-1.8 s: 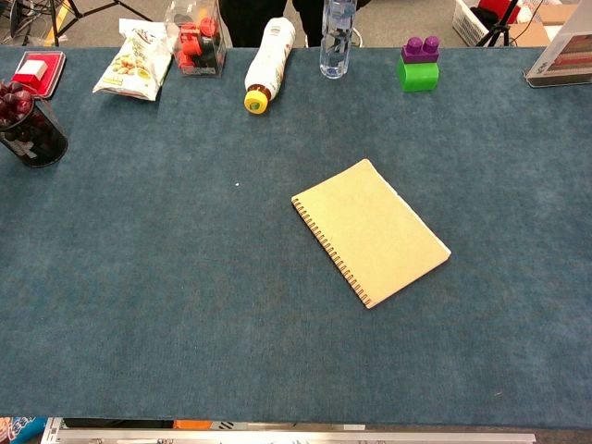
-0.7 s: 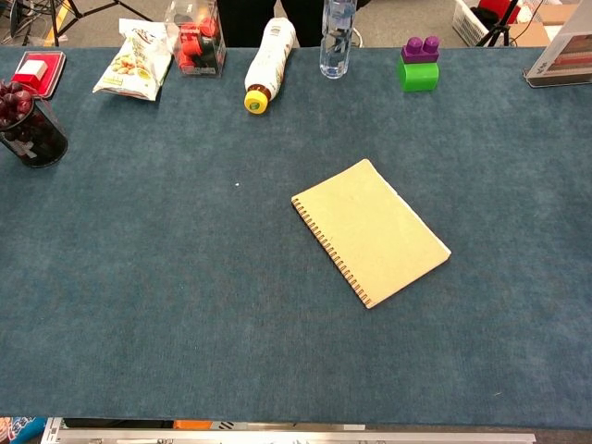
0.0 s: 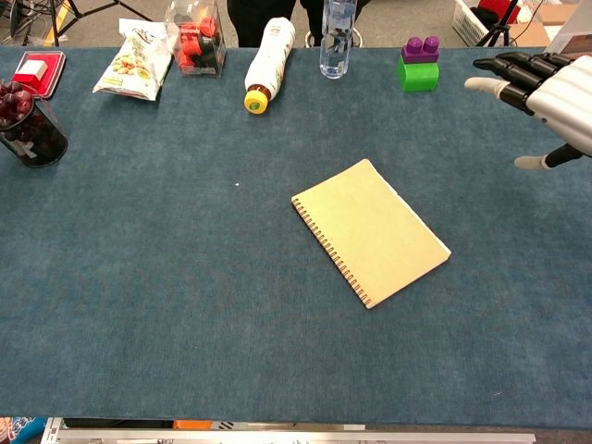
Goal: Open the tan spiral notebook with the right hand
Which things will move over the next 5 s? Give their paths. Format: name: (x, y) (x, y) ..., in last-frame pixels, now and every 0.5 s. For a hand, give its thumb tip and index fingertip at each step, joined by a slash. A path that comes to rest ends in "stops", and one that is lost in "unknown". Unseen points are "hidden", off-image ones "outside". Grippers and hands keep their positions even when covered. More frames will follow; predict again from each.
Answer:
tan spiral notebook: (370, 232) (370, 232) (370, 232) (370, 232) (370, 232) (370, 232) (370, 232) (367, 233) (351, 235) (340, 234) (340, 235)
white and black robot hand: (516, 163)/(466, 83) (468, 182)/(415, 123) (446, 187)/(395, 137) (426, 197)/(373, 152) (422, 208)/(369, 164) (421, 214)/(369, 170) (423, 217)/(371, 173) (418, 222)/(367, 182) (402, 231)/(349, 188) (391, 228)/(356, 209) (389, 223)/(368, 216)

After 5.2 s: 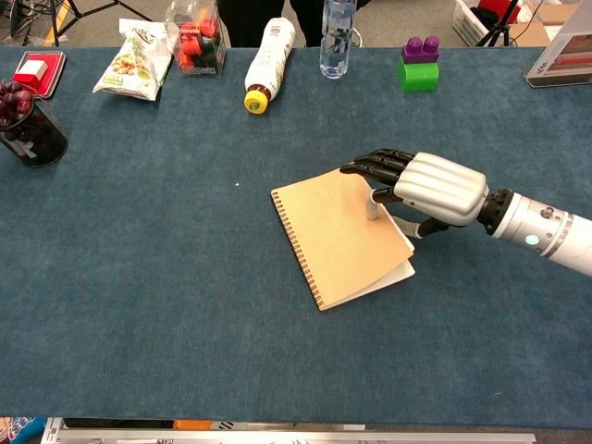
tan spiral notebook: (341, 236) (375, 228) (436, 216) (447, 218) (447, 220) (433, 229) (409, 250) (405, 253) stops
white and black robot hand: (389, 220)/(373, 217) (421, 205)/(406, 203) (465, 191)/(451, 189) (467, 197)/(455, 198) (449, 203)/(437, 205) (422, 208)/(387, 186) (398, 211)/(354, 177) (382, 213)/(339, 169) (373, 216)/(330, 158) (367, 220)/(325, 154) (369, 220)/(328, 155)

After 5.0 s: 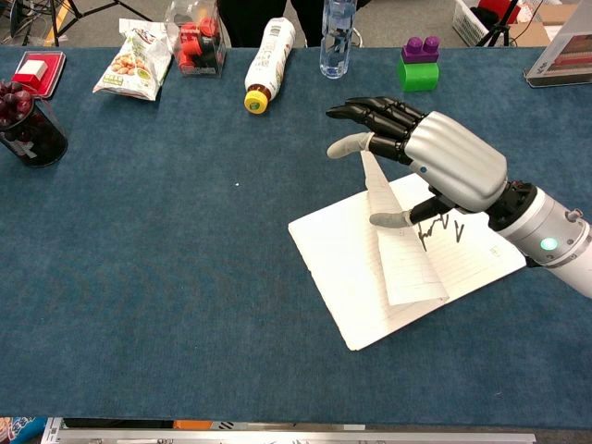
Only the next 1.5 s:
white and black robot hand: (371, 219)/(329, 154) (348, 232)/(304, 169) (331, 242)/(286, 180) (381, 195)/(336, 134)

